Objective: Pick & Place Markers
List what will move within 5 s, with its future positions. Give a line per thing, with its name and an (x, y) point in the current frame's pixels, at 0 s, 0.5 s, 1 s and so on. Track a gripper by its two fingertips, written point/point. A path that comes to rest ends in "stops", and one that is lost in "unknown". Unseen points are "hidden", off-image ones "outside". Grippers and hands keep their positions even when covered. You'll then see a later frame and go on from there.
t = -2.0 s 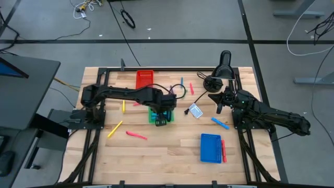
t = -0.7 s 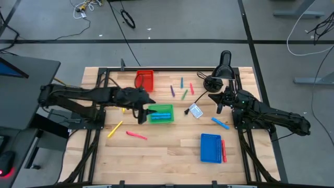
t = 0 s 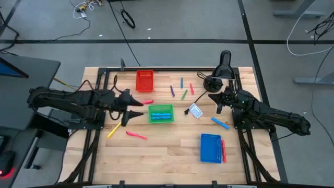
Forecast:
robot's left gripper: (144, 106)/(143, 114) (141, 112)/(140, 120) (135, 116)/(134, 124) (134, 124)/(131, 132) (133, 127)/(131, 135) (139, 130)/(136, 138) (139, 132)/(136, 140) (140, 133)/(137, 141) (138, 138)/(138, 139) (137, 138)/(136, 139) (136, 137)/(135, 138)

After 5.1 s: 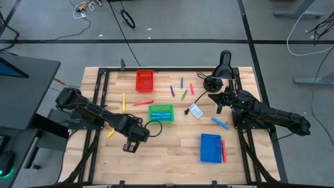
pink marker: hidden (156, 131) (174, 121) (178, 117) (180, 115) (180, 115) (184, 112) (185, 106) (182, 100) stops
robot's left gripper: (138, 137)/(138, 138) (160, 130)/(160, 131) (179, 118)/(179, 118) (181, 114)/(182, 114) (181, 114)/(182, 114) (181, 113)/(182, 114) (184, 111)/(184, 111) (186, 104)/(186, 105) (182, 97)/(182, 99) stops
robot's right gripper: (208, 95)/(208, 95) (208, 95)/(208, 95) (207, 99)/(207, 99) (206, 103)/(206, 103) (212, 104)/(212, 104) (214, 97)/(214, 97) (202, 101)/(202, 101) (197, 81)/(197, 81) (187, 85)/(187, 83) (182, 97)/(182, 85) (179, 103)/(178, 94)

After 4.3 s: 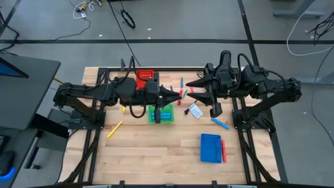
pink marker: (180, 97) (180, 98) (180, 99) (184, 103) (201, 116) (213, 127) (216, 133) (216, 138) (214, 143) stops
robot's left gripper: (181, 96)/(181, 97) (181, 97)/(182, 98) (181, 98)/(181, 99) (178, 94)/(178, 101) (174, 96)/(175, 103) stops
robot's right gripper: (187, 94)/(186, 85) (179, 104)/(178, 92) (179, 99)/(178, 96) (182, 100)/(182, 99) (199, 117)/(198, 117) (213, 134)/(213, 133) (219, 141)/(219, 141) (216, 153)/(215, 152) (214, 155)/(214, 155) (215, 149)/(215, 149) (214, 152)/(211, 152)

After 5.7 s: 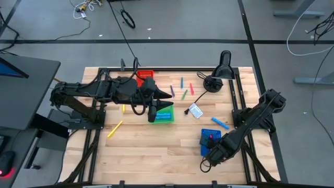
robot's left gripper: (172, 97)/(173, 103) (172, 97)/(173, 103) (172, 97)/(173, 104) (155, 101)/(156, 113) (135, 93)/(136, 105) (132, 79)/(134, 90) (134, 78)/(135, 88) (135, 89)/(137, 98) (136, 98)/(137, 108) (138, 100)/(139, 109) (139, 101)/(140, 110)
robot's right gripper: (215, 148)/(210, 145) (200, 146)/(198, 140) (190, 124)/(190, 116) (187, 115)/(187, 107) (185, 108)/(186, 100) stops

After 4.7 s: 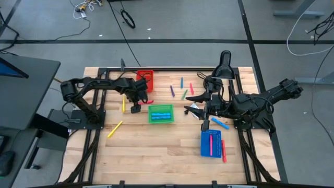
pink marker: (144, 103) (144, 103) (144, 103) (144, 103) (140, 102) (137, 96) (135, 88) (138, 80) (150, 74) (155, 75) (160, 75)
robot's left gripper: (139, 100)/(139, 109) (139, 100)/(140, 109) (140, 103)/(140, 106) (139, 105)/(140, 105) (136, 103)/(136, 104) (134, 100)/(134, 100) (127, 89)/(128, 90) (131, 85)/(132, 85) (147, 75)/(148, 76) (153, 74)/(153, 75) (157, 77)/(157, 78)
robot's right gripper: (184, 107)/(185, 99) (184, 107)/(185, 99) (184, 107)/(186, 99) (184, 107)/(186, 99) (184, 107)/(186, 99) (184, 108)/(185, 100) (184, 108)/(185, 100) (184, 108)/(185, 100) (184, 108)/(185, 100) (184, 108)/(185, 100) (185, 97)/(186, 88)

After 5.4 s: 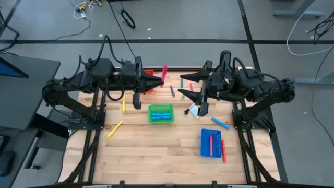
pink marker: (164, 76) (169, 80) (174, 84) (181, 90) (188, 95) (196, 103) (204, 120) (217, 133) (216, 137) hidden (211, 149)
robot's left gripper: (164, 81)/(164, 82) (175, 87)/(175, 88) (175, 88)/(175, 89) (175, 85)/(175, 93) (175, 83)/(175, 92) (175, 83)/(175, 92) (175, 84)/(175, 93) (174, 86)/(174, 95) (174, 87)/(174, 96) stops
robot's right gripper: (178, 89)/(179, 76) (169, 90)/(170, 78) (170, 87)/(171, 83) (172, 87)/(172, 86) (186, 84)/(186, 83) (192, 104)/(192, 104) (202, 124)/(202, 124) (217, 133)/(218, 133) (214, 138)/(215, 138) (211, 141)/(212, 141) (208, 149)/(208, 149)

